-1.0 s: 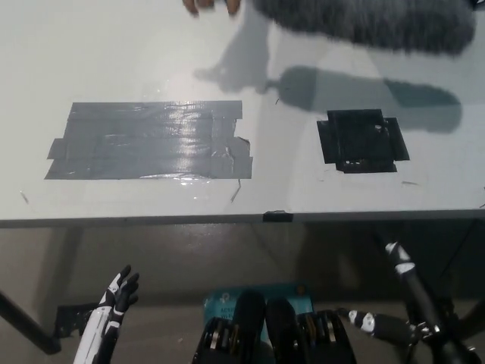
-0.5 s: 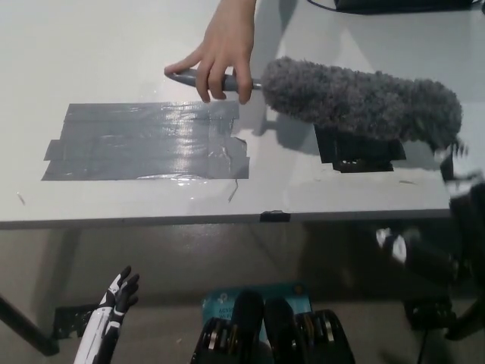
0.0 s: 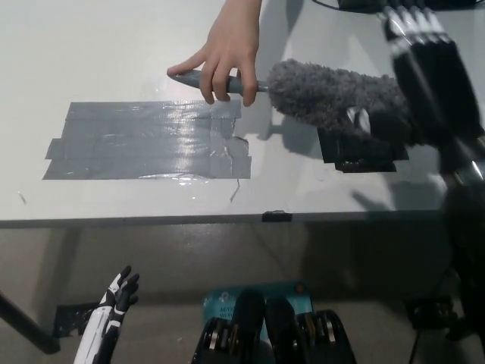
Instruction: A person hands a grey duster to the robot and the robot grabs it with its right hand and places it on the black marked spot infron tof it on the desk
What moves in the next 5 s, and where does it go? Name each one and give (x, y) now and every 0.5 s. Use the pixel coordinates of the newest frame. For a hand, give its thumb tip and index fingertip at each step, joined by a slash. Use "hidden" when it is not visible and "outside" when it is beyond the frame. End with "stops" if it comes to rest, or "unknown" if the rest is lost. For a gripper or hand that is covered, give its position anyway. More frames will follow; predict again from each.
grey fluffy duster: (332, 97) (337, 85) (338, 85) (341, 78) (356, 47) (393, 49) (387, 115) (376, 142) (373, 147) stops
left robot hand: (129, 268)/(138, 275) (130, 260)/(139, 267) (132, 254)/(141, 262) (133, 253)/(142, 261) (135, 249)/(144, 257) (137, 249)/(145, 257) (137, 248)/(145, 256) (138, 239)/(146, 248) (138, 239)/(146, 248) (139, 240)/(147, 249) (138, 253)/(145, 261)
right robot hand: (348, 113)/(381, 3) (334, 119)/(330, 38) (333, 116)/(330, 56) (341, 104)/(329, 37) (364, 80)/(355, 1) (399, 84)/(395, 10) (384, 133)/(371, 58) (362, 146)/(350, 79) (381, 89)/(398, 16) (421, 112)/(446, 6) (356, 303)/(390, 199)
human hand: (167, 72)/(210, 103) (167, 57)/(213, 89) (168, 57)/(214, 86) (171, 46)/(217, 78) (176, 2)/(202, 33) outside outside outside outside outside outside

